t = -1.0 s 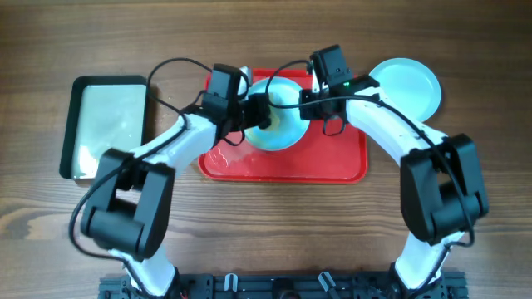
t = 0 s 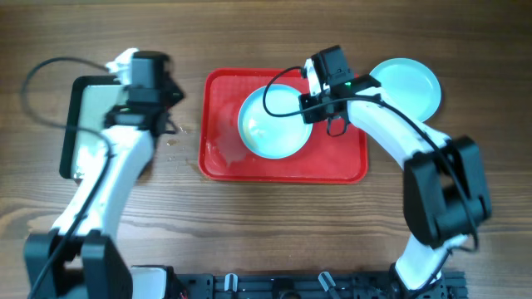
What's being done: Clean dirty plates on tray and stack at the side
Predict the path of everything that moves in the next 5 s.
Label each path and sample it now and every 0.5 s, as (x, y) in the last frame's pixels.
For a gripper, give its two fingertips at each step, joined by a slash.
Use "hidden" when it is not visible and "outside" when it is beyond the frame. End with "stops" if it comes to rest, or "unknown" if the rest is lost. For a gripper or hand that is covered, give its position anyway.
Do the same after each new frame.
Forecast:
light blue plate: (275, 121) (247, 80) (248, 74) (271, 68) (312, 72) (355, 81) (399, 89) stops
robot's left gripper: (161, 87)/(161, 87) (96, 124)/(96, 124) (100, 139)/(116, 107) (86, 121)/(103, 85) (78, 116)/(96, 80) stops
robot's right gripper: (309, 109)/(309, 108) (263, 56)/(263, 56) (256, 50)/(257, 50) (277, 42)/(277, 42) (287, 49)/(287, 48) (439, 65)/(439, 65) (447, 83)/(462, 93) (427, 84)/(458, 108) (389, 118)/(421, 149) (391, 84)/(430, 99) (374, 135)/(414, 130)

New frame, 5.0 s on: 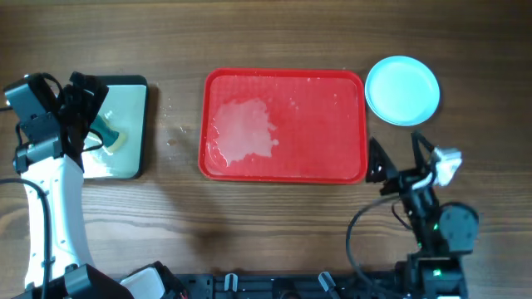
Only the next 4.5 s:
robot's left gripper: (78, 116)/(96, 80) (78, 116)/(96, 80) (78, 116)/(96, 80) (78, 116)/(96, 80) (97, 135)/(118, 100) (132, 154)/(173, 145) (138, 156)/(178, 152) (139, 159)/(180, 155) stops
robot's right gripper: (373, 139)/(412, 133) (381, 151)/(420, 151) (380, 153)/(426, 149) stops

